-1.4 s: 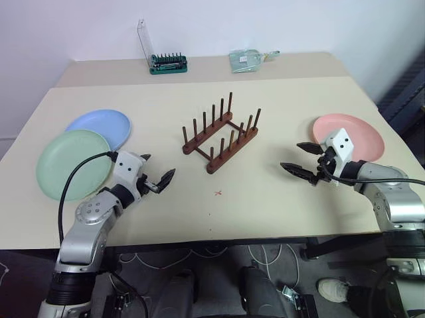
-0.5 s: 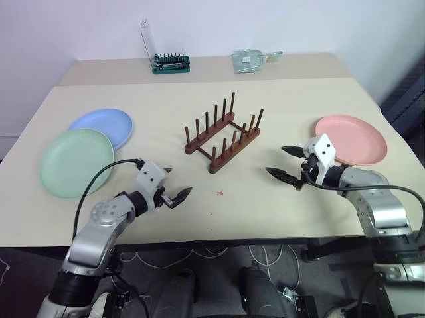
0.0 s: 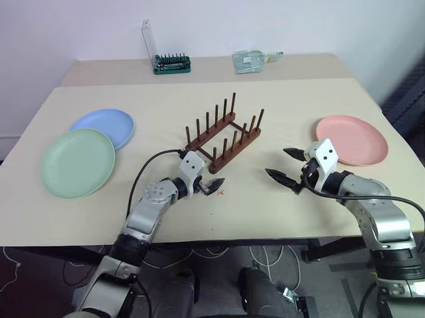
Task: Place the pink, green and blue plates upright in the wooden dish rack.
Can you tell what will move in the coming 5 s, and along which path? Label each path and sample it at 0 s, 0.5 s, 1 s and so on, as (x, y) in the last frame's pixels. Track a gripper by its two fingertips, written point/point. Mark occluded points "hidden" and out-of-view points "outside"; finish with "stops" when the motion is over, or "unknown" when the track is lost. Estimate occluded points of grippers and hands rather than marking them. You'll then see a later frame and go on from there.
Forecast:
wooden dish rack: (222, 135) (229, 142) (235, 149) (240, 154) (241, 153) (240, 143) stops
pink plate: (349, 139) (349, 139) (349, 139) (349, 139) (349, 139) (349, 139) (349, 139) (349, 139) (361, 136) (303, 48) (278, 77)
left gripper: (205, 163)/(225, 178) (205, 164)/(221, 182) (206, 164)/(218, 186) (200, 172)/(207, 192) (212, 187)/(215, 193) (209, 171)/(211, 173) (208, 168)/(210, 170) (224, 174)/(226, 177) (226, 175)/(228, 178) (225, 173)/(227, 176) (223, 172)/(225, 175)
right gripper: (283, 149)/(265, 169) (286, 155)/(269, 174) (290, 161)/(273, 179) (290, 170)/(280, 181) (278, 176)/(276, 179) (273, 165)/(272, 167) (293, 156)/(291, 159) (331, 153)/(328, 161) (341, 151)/(339, 154) (299, 69)/(296, 72) (284, 81)/(281, 83)

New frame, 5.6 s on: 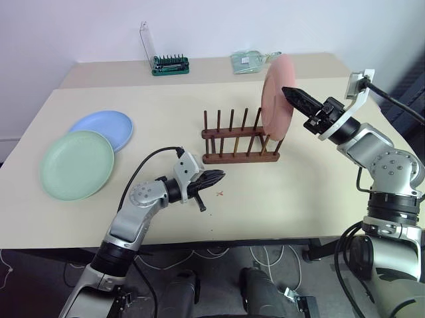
pink plate: (278, 97) (278, 115) (278, 115) (278, 115) (278, 115) (278, 115) (277, 115) (274, 115) (271, 114) stops
green plate: (76, 164) (76, 164) (76, 164) (76, 164) (76, 164) (87, 139) (118, 101) (155, 90) (192, 80) (212, 78) (232, 76)
blue plate: (98, 133) (98, 133) (98, 133) (98, 133) (98, 133) (94, 129) (94, 132) (92, 134) stops
left gripper: (223, 172)/(225, 174) (220, 167)/(222, 170) (89, 127)/(117, 121) (58, 169)/(70, 154) (49, 188)/(48, 185) (54, 157)/(53, 154) (73, 105)/(72, 98) (102, 82)/(105, 66) (132, 60)/(137, 34) (135, 82)/(136, 67) (168, 150)/(187, 160)
right gripper: (285, 86)/(282, 88) (333, 62)/(313, 62) (240, 94)/(228, 124) (217, 108)/(209, 142) (217, 117)/(209, 149) (215, 117)/(208, 151) (209, 115)/(204, 146) (203, 113)/(200, 133) (196, 112)/(197, 120) (206, 100)/(209, 104) (225, 80)/(230, 79)

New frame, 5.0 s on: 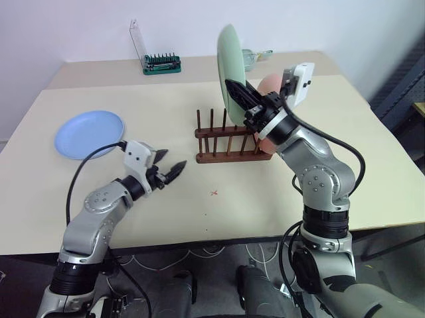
green plate: (232, 76) (239, 90) (240, 99) (240, 107) (240, 115) stops
blue plate: (90, 135) (90, 135) (90, 135) (90, 135) (90, 135) (92, 133) (101, 131) (153, 64) (190, 40) (199, 38) (200, 52)
left gripper: (168, 150)/(187, 160) (182, 155)/(199, 169) (166, 148)/(187, 159) (133, 134)/(161, 139) (101, 121)/(135, 120) (80, 156)/(81, 139) (76, 153)/(75, 150) (115, 79)/(113, 76) (144, 47)/(142, 44) (151, 52)/(151, 49) (147, 91)/(158, 95)
right gripper: (225, 80)/(230, 79) (233, 86)/(238, 86) (230, 81)/(228, 90) (220, 70)/(209, 93) (211, 59)/(189, 97) (206, 72)/(187, 109) (207, 77)/(189, 114) (196, 91)/(187, 128) (193, 81)/(190, 111) (195, 77)/(197, 82) (195, 76)/(198, 79)

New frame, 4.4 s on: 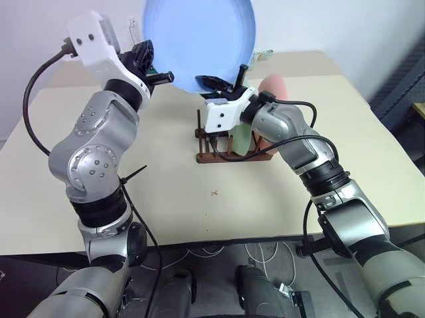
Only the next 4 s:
blue plate: (199, 35) (200, 49) (200, 64) (201, 84) (208, 97) (212, 106) (208, 115) (214, 117) (215, 117)
left gripper: (151, 44)/(149, 40) (148, 83)/(157, 86) (144, 123)/(164, 131) (150, 152)/(174, 165) (159, 157)/(183, 173) (163, 158)/(186, 173) (164, 158)/(187, 174) (161, 158)/(185, 173) (159, 156)/(181, 171)
right gripper: (195, 77)/(197, 82) (195, 76)/(198, 79) (195, 75)/(199, 77) (195, 82)/(199, 82) (202, 85)/(207, 85) (207, 88)/(212, 87) (202, 72)/(209, 71) (263, 76)/(285, 60) (295, 140)/(318, 123)

